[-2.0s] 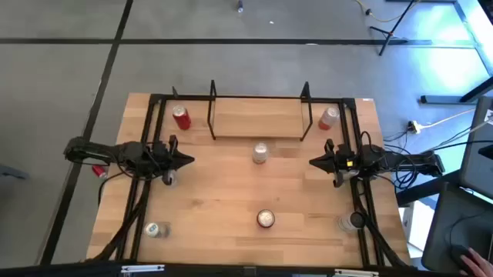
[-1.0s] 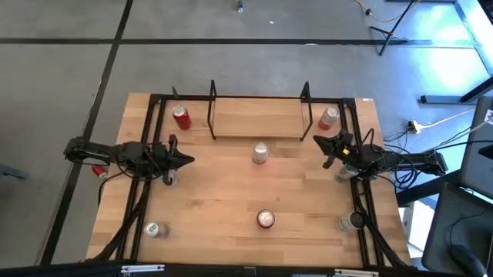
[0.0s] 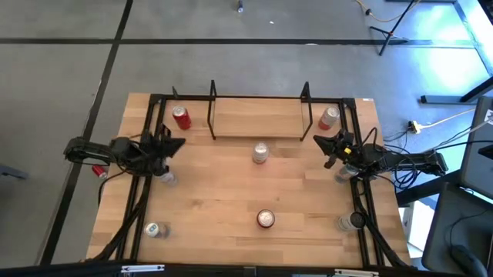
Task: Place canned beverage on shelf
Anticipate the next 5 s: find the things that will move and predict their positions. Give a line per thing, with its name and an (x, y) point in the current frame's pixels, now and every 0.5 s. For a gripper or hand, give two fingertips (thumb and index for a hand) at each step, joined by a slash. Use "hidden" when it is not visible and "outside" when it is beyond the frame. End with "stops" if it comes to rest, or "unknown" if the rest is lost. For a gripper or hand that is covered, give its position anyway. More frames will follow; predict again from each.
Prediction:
silver and red soda can: (260, 153) (260, 153) (260, 153) (260, 153) (260, 153) (260, 153) (260, 153) hidden hidden hidden (243, 123)
robot's left gripper: (185, 140)/(185, 140) (171, 118)/(171, 118) (212, 101)/(212, 102) (235, 96)/(239, 101) (256, 106)/(265, 116) (267, 128)/(274, 139) (260, 138)/(267, 150) (259, 143)/(266, 155) (258, 144)/(264, 155) (254, 136)/(260, 145) (242, 106)/(249, 113)

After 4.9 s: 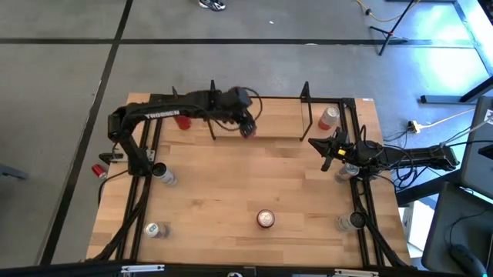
silver and red soda can: (247, 128) (228, 106) (227, 112) stops
hand on the left: outside outside outside outside outside outside outside outside outside (74, 35)/(72, 42) (76, 62)/(76, 68)
hand on the right: outside outside outside outside outside outside outside outside outside (126, 52)/(129, 58) (112, 69)/(118, 71)
robot's left gripper: (245, 112)/(252, 119) (226, 91)/(233, 98) (227, 98)/(234, 104) (226, 100)/(235, 107) (233, 89)/(242, 98) (237, 87)/(242, 99) (235, 83)/(238, 96) (234, 85)/(237, 98) stops
robot's right gripper: (309, 140)/(309, 140) (309, 140)/(309, 140) (309, 139)/(309, 139) (309, 139)/(309, 139) (313, 135)/(316, 129) (328, 107)/(342, 102) (325, 106)/(338, 105) (327, 107)/(340, 106) (323, 112)/(342, 110) (323, 116)/(337, 114) (332, 118)/(344, 115)

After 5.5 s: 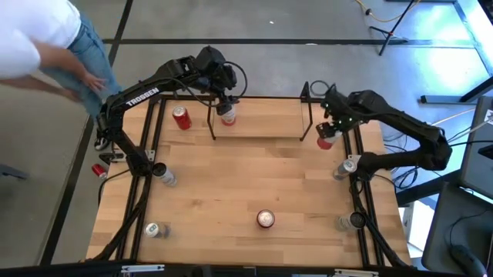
silver and red soda can: (329, 138) (303, 153) (277, 153) hidden hidden hidden (263, 158) (263, 158) (263, 158) (265, 158) (261, 157)
red soda can: (99, 171) (101, 168) (62, 90) (62, 58) (112, 17) hidden hidden hidden (308, 12) hidden hidden
hand on the left: (78, 95)/(80, 102) (100, 161)/(98, 169) (56, 86)/(60, 98) (55, 54)/(61, 66) (108, 16)/(116, 28) outside outside outside outside outside outside
hand on the right: (96, 89)/(104, 87) (102, 98)/(110, 97) (71, 89)/(78, 92) (73, 56)/(79, 61) (121, 13)/(126, 17) outside outside outside (313, 94)/(317, 98) (300, 93)/(304, 97) (266, 56)/(266, 64)
robot's left gripper: (235, 88)/(239, 101) (236, 90)/(239, 103) (228, 115)/(233, 128) (209, 132)/(216, 145) (212, 141)/(220, 153) (232, 141)/(241, 152) (247, 137)/(257, 149) (259, 137)/(271, 149) (262, 144)/(273, 158) (260, 149)/(270, 163) (260, 149)/(264, 161)
robot's right gripper: (327, 134)/(338, 129) (302, 150)/(311, 143) (276, 148)/(284, 140) (263, 156)/(271, 148) (259, 161)/(270, 147) (284, 146)/(296, 131) (300, 152)/(313, 139) stops

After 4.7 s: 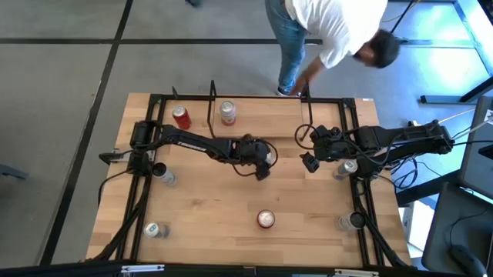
silver and red soda can: (267, 158) (251, 146) (233, 128) (229, 124) (226, 121) stops
red soda can: hidden hidden hidden hidden (119, 9) (51, 36) hidden hidden hidden hidden hidden
hand on the right: (291, 92)/(296, 96) (260, 46)/(258, 54) (243, 19)/(238, 25) (200, 6)/(196, 9) (125, 15)/(119, 22) (59, 43)/(51, 49) outside outside outside outside outside
robot's left gripper: (263, 152)/(269, 163) (249, 140)/(251, 153) (234, 119)/(236, 131) (232, 119)/(232, 131) (229, 114)/(227, 126) (227, 112)/(226, 125) (228, 112)/(227, 127) (230, 101)/(231, 117) (206, 91)/(213, 105) (178, 95)/(188, 105) (171, 108)/(185, 114)
robot's right gripper: (300, 155)/(314, 142) (300, 155)/(313, 142) (295, 156)/(307, 142) (292, 154)/(304, 140) (287, 152)/(299, 138) (286, 153)/(298, 139) (285, 157)/(296, 142) (285, 157)/(296, 142) (282, 137)/(294, 125) (284, 119)/(297, 110) (285, 124)/(296, 113)

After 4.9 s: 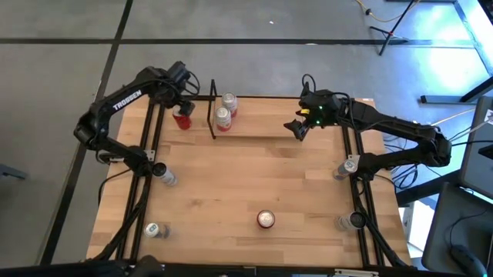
red soda can: (182, 118) (182, 118) (181, 120) (180, 124) (219, 125) (260, 122) (256, 117) (252, 112) (249, 107) (247, 109) (246, 110)
robot's left gripper: (170, 106)/(184, 112) (174, 110)/(188, 115) (175, 116)/(186, 120) (172, 116)/(183, 121) (209, 116)/(218, 123) (249, 111)/(257, 120) (254, 102)/(262, 110) (251, 94)/(261, 102) (245, 94)/(255, 101) (243, 100)/(253, 107) (242, 101)/(252, 107)
robot's right gripper: (284, 124)/(296, 113) (285, 125)/(296, 114) (286, 126)/(296, 114) (284, 124)/(294, 111) (278, 111)/(289, 97) (277, 109)/(281, 104) (272, 115)/(272, 114) (279, 113)/(280, 112) (288, 109)/(289, 108) stops

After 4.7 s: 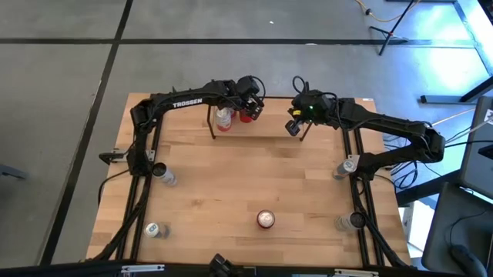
robot's left gripper: (242, 101)/(252, 107) (241, 100)/(253, 108) (247, 92)/(259, 103) (235, 125)/(241, 145) (214, 177)/(212, 197) (212, 187)/(207, 208) stops
robot's right gripper: (289, 111)/(289, 110) (289, 111)/(289, 110) (287, 111)/(287, 111) (273, 150)/(273, 149) (265, 183)/(265, 182) (267, 208)/(267, 207) (262, 213)/(266, 197) (264, 227)/(268, 209) (263, 229)/(268, 208) (262, 228)/(267, 208) (262, 223)/(266, 205)

